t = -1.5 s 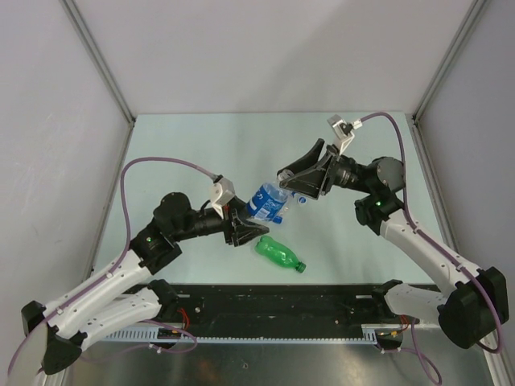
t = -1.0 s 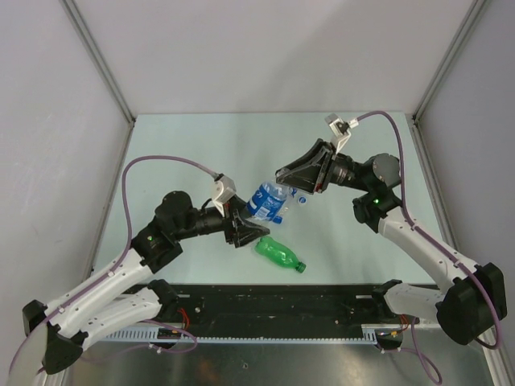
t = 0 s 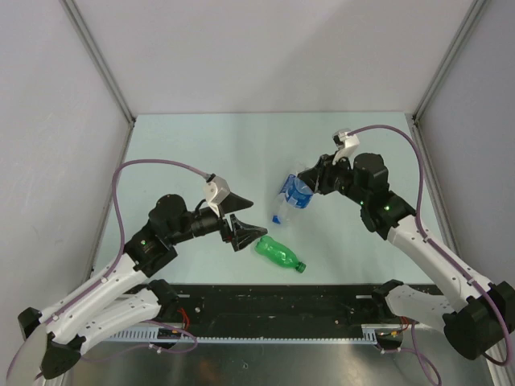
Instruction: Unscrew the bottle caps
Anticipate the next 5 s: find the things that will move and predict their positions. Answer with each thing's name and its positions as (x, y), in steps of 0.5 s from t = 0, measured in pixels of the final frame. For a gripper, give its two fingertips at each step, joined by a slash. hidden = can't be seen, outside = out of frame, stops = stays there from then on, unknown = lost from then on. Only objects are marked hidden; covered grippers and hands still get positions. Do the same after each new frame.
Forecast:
clear bottle with blue label: (297, 197) (315, 194) (334, 191) (338, 194) (338, 199) stops
green plastic bottle: (278, 253) (278, 253) (278, 253) (278, 253) (278, 253) (278, 253) (278, 253) (278, 253) (277, 253) (274, 253) (263, 204)
green bottle cap: (300, 267) (300, 267) (300, 267) (300, 267) (300, 267) (300, 267) (300, 267) (300, 267) hidden hidden (273, 183)
robot's left gripper: (253, 204)/(267, 229) (255, 205)/(268, 229) (255, 205)/(269, 229) (256, 206)/(270, 230) (256, 207)/(270, 231) (260, 212)/(271, 237) (266, 213)/(279, 239) (271, 231)/(282, 259) (267, 240)/(275, 263) (266, 243)/(273, 260) (254, 207)/(266, 221)
robot's right gripper: (300, 174)/(307, 172) (337, 158)/(346, 158) (342, 163)/(351, 163) (344, 176)/(353, 177) (334, 172)/(361, 174) (330, 165)/(359, 164) (331, 161)/(360, 160) (334, 165)/(363, 164) (338, 166)/(367, 166) (337, 166)/(365, 166) (330, 165)/(356, 164)

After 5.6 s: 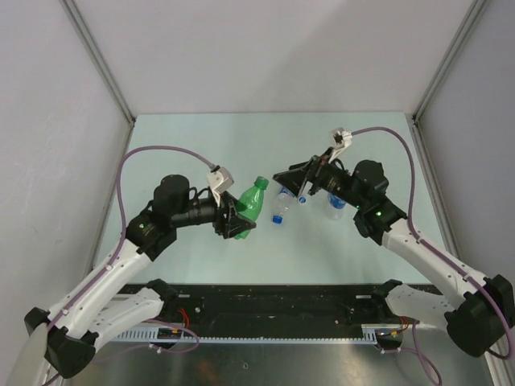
green plastic bottle: (249, 208) (248, 211) (247, 211) (247, 212) (248, 217) (249, 221) (251, 222) (252, 212) (249, 201) (243, 195) (246, 194)
green bottle cap: (262, 183) (261, 186) (258, 185) (256, 187) (260, 190) (265, 193) (269, 194) (269, 184) (263, 172) (254, 169) (256, 170)
robot's left gripper: (247, 209)/(256, 223) (247, 211)/(255, 225) (245, 211)/(254, 225) (245, 212)/(254, 225) (245, 212)/(254, 226) (252, 213)/(256, 230) (256, 222)/(252, 242) (259, 218)/(256, 237) (247, 200)/(255, 214) (236, 195)/(252, 209) (235, 195)/(253, 207)
robot's right gripper: (275, 174)/(290, 167) (258, 176)/(268, 169) (254, 178)/(263, 175) (252, 180)/(256, 179) (251, 181)/(255, 179) (257, 184)/(258, 179) (267, 200)/(263, 190) (271, 197)/(267, 184) (279, 188)/(277, 160) (266, 164)/(273, 155) (255, 162)/(267, 162)

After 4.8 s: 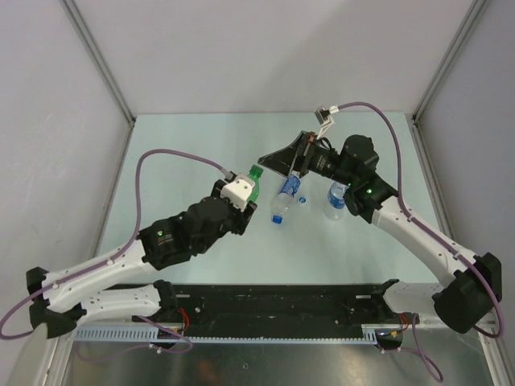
green plastic bottle: (247, 194) (245, 194) (245, 195) (245, 195) (245, 196) (246, 198) (252, 206) (263, 225) (264, 224) (260, 210) (252, 198)
green bottle cap: (256, 170) (255, 169) (255, 170) (255, 170) (255, 171) (256, 173) (267, 177) (281, 199) (282, 197) (277, 182) (265, 172)
robot's left gripper: (234, 196)/(252, 208) (232, 193)/(251, 205) (233, 194)/(252, 206) (233, 194)/(252, 206) (233, 193)/(252, 205) (234, 195)/(252, 208) (250, 201)/(262, 219) (269, 222)/(267, 244) (270, 223)/(267, 245) (263, 206)/(268, 224) (244, 197)/(258, 212)
robot's right gripper: (259, 160)/(270, 157) (256, 164)/(265, 166) (254, 166)/(258, 167) (250, 165)/(256, 167) (252, 165)/(255, 165) (253, 167)/(255, 166) (263, 178)/(262, 172) (279, 202)/(274, 192) (282, 204)/(277, 194) (290, 199)/(282, 164) (282, 164)/(286, 145)

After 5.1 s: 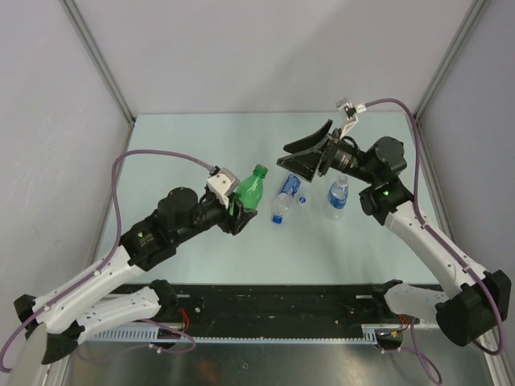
green plastic bottle: (249, 195) (257, 195) (256, 200) (256, 200) (255, 201) (267, 215) (268, 224) (266, 231) (266, 221) (260, 207) (262, 201)
green bottle cap: (261, 170) (268, 174) (266, 177) (266, 177) (268, 177) (278, 185) (280, 196) (279, 204) (277, 193) (271, 180) (272, 178)
robot's left gripper: (242, 197)/(257, 211) (244, 197)/(261, 211) (243, 198)/(260, 211) (242, 199)/(259, 212) (249, 201)/(264, 215) (270, 213)/(276, 231) (279, 233)/(275, 255) (275, 232)/(271, 255) (269, 216)/(272, 236) (256, 206)/(268, 221) (251, 202)/(267, 216)
robot's right gripper: (278, 160)/(284, 147) (267, 163)/(276, 163) (262, 172)/(267, 172) (263, 172)/(265, 172) (265, 174)/(267, 171) (274, 186)/(273, 179) (287, 213)/(282, 202) (292, 212)/(279, 182) (292, 200)/(285, 166) (278, 171)/(283, 154) (268, 164)/(279, 159)

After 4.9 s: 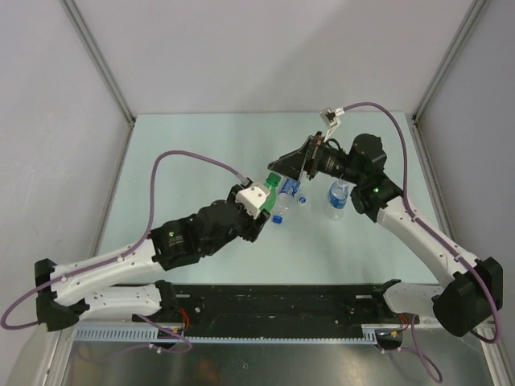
green plastic bottle: (263, 201) (257, 202) (254, 202) (255, 202) (259, 205) (267, 219) (267, 224) (267, 230) (265, 239) (263, 244) (259, 231)
green bottle cap: (273, 179) (267, 177) (265, 177) (266, 178) (270, 180) (277, 190) (280, 196) (283, 201) (290, 196) (294, 190) (291, 179)
robot's left gripper: (252, 202)/(268, 217) (243, 198)/(260, 211) (242, 199)/(260, 212) (243, 199)/(260, 213) (253, 204)/(266, 219) (270, 221)/(274, 239) (272, 230)/(269, 249) (273, 228)/(269, 248) (273, 228)/(269, 248) (270, 244)/(261, 263) (267, 229)/(261, 250)
robot's right gripper: (269, 165)/(279, 159) (264, 168)/(276, 166) (265, 171)/(268, 170) (265, 172)/(267, 170) (268, 176)/(270, 172) (276, 192)/(275, 185) (280, 201)/(277, 194) (282, 200)/(280, 192) (286, 197)/(284, 189) (295, 193)/(293, 183) (289, 179)/(289, 171)

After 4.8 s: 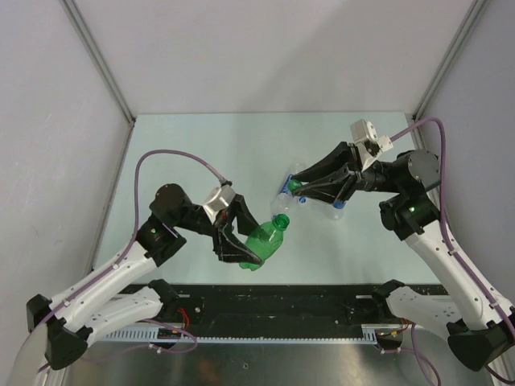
green plastic bottle: (263, 242) (253, 218) (233, 197) (233, 198) (234, 200) (234, 201) (239, 204) (244, 209) (246, 212) (246, 214) (248, 217)
green bottle cap: (294, 186) (287, 170) hidden hidden hidden (249, 240) stops
robot's left gripper: (270, 240)/(262, 260) (257, 213)/(259, 234) (235, 194)/(246, 210) (236, 196)/(247, 212) (236, 197)/(246, 213) (236, 198)/(246, 214) (238, 200)/(248, 216) (247, 208)/(254, 224) (248, 209)/(255, 226) (248, 211)/(255, 227) (244, 205)/(257, 230)
robot's right gripper: (293, 187)/(292, 178) (285, 170)/(287, 164) (260, 196)/(263, 191) (244, 228)/(248, 225) (241, 238)/(254, 227) (244, 216)/(259, 204) (266, 186)/(276, 170) (268, 180)/(266, 162) (256, 190)/(252, 174) (251, 186)/(251, 184) (251, 190)/(251, 186)

